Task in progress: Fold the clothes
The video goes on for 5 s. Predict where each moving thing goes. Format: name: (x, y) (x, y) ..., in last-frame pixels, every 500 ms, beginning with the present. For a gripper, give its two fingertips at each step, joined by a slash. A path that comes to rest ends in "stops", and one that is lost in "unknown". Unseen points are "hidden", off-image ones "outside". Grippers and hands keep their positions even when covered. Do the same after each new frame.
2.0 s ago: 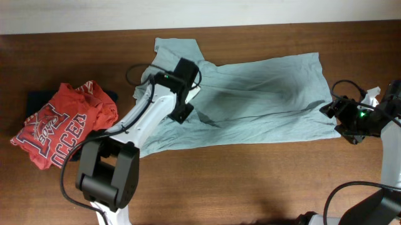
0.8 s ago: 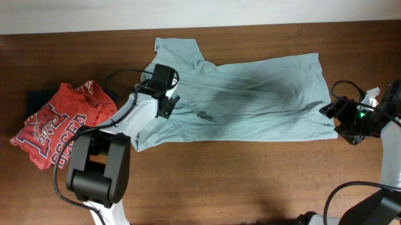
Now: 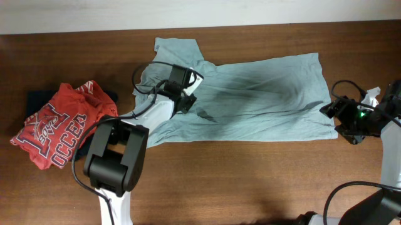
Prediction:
robot's left gripper: (179, 90)/(184, 94) (168, 88)/(179, 95) (163, 120)/(176, 124) (161, 134)/(173, 137) (161, 134)/(173, 138) (161, 134)/(173, 137) (161, 134)/(173, 137) (160, 134)/(172, 137) (161, 128)/(173, 132) (164, 109)/(177, 113) (159, 101)/(172, 106)
robot's right gripper: (320, 110)/(335, 127) (324, 118)/(338, 133) (330, 131)/(330, 131) (337, 138)/(337, 138) (343, 131)/(343, 132) (328, 122)/(328, 123) (324, 132)/(325, 132) (335, 147)/(335, 147) (329, 116)/(329, 116) (268, 115)/(268, 115) (252, 131)/(252, 131)

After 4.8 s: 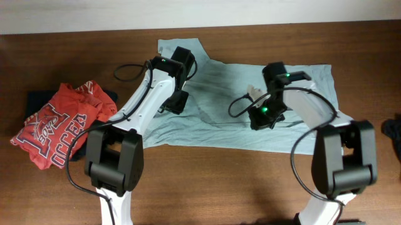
robot's left gripper: (161, 105)/(173, 109) (159, 99)/(172, 103) (158, 98)/(171, 103) (158, 98)/(171, 102) (158, 98)/(171, 102) (158, 98)/(171, 102) (158, 97)/(171, 102) (158, 97)/(171, 102) (158, 97)/(171, 102) (168, 109)/(180, 114) (166, 131)/(178, 134)
robot's right gripper: (252, 128)/(252, 128) (250, 127)/(250, 127) (253, 115)/(253, 115) (248, 128)/(248, 128) (242, 124)/(242, 124) (244, 122)/(244, 122) (238, 133)/(239, 133) (235, 120)/(235, 120) (241, 110)/(242, 110) (255, 132)/(255, 132) (279, 120)/(279, 120)

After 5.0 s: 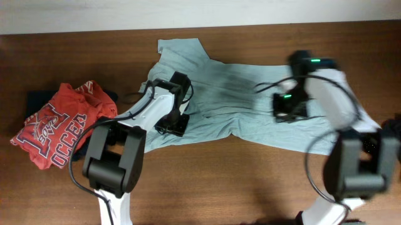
light blue t-shirt: (236, 104) (232, 106) (232, 106) (230, 107) (228, 108) stops
robot's left gripper: (166, 131)/(178, 134) (155, 134)/(168, 134) (155, 134)/(168, 134) (154, 134)/(167, 134) (146, 133)/(159, 134) (154, 117)/(167, 120) (189, 124)/(196, 131) (194, 123)/(199, 131) (188, 105)/(192, 113) (190, 103)/(196, 114) (224, 116)/(227, 127)
robot's right gripper: (279, 120)/(279, 120) (297, 138)/(297, 138) (316, 154)/(316, 154) (323, 154)/(323, 154) (328, 150)/(328, 150) (325, 128)/(325, 128) (297, 140)/(298, 140) stops

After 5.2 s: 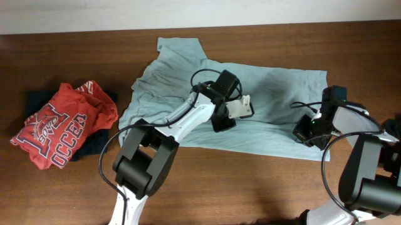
light blue t-shirt: (226, 109) (226, 109) (226, 109) (226, 109) (226, 109) (227, 110) (231, 112) (238, 115) stops
robot's left gripper: (227, 116)/(230, 127) (220, 95)/(224, 105) (208, 87)/(214, 100) (149, 61)/(170, 74) (146, 108)/(161, 111) (147, 127)/(161, 129) (147, 126)/(161, 128) (149, 99)/(164, 102) (155, 41)/(178, 47) (149, 41)/(169, 42) (157, 47)/(172, 48)
robot's right gripper: (298, 141)/(298, 141) (298, 141)/(298, 141) (299, 142)/(300, 142) (334, 111)/(336, 112) (321, 132)/(321, 132) (298, 153)/(298, 153) (316, 159)/(316, 159) (318, 140)/(320, 143) (328, 96)/(343, 107) stops

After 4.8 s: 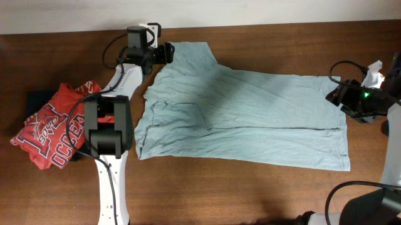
light blue t-shirt: (238, 115) (238, 115) (238, 115) (238, 116) (239, 117) (242, 120) stops
robot's left gripper: (154, 45)/(172, 46) (165, 48)/(177, 48) (172, 49)/(172, 49) (172, 39)/(172, 39) (177, 60)/(177, 60) (172, 81)/(172, 81) (167, 92)/(167, 92) stops
robot's right gripper: (327, 97)/(341, 108) (327, 102)/(339, 111) (329, 108)/(339, 115) (330, 106)/(339, 113) (330, 106)/(339, 113) (330, 106)/(339, 113) (330, 106)/(339, 113) (334, 89)/(343, 94) (330, 75)/(343, 81) (326, 77)/(338, 82) (326, 81)/(327, 82)

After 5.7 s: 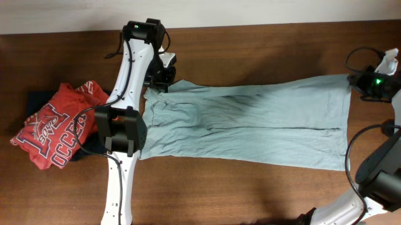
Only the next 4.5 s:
light blue t-shirt: (243, 124) (241, 126) (239, 128) (234, 132) stops
robot's left gripper: (166, 92)/(166, 92) (165, 92)/(165, 92) (166, 83)/(166, 83) (157, 97)/(157, 97) (147, 96)/(147, 96) (138, 94)/(151, 97) (111, 72)/(129, 75) (37, 72)/(73, 66) (104, 70)/(141, 71) (129, 93)/(158, 94)
robot's right gripper: (348, 78)/(348, 79) (339, 93)/(340, 93) (336, 99)/(336, 99) (346, 122)/(346, 122) (359, 127)/(360, 128) (357, 124)/(364, 130) (339, 108)/(344, 113) (350, 80)/(371, 89) (346, 89)/(374, 106) (347, 122)/(365, 141)

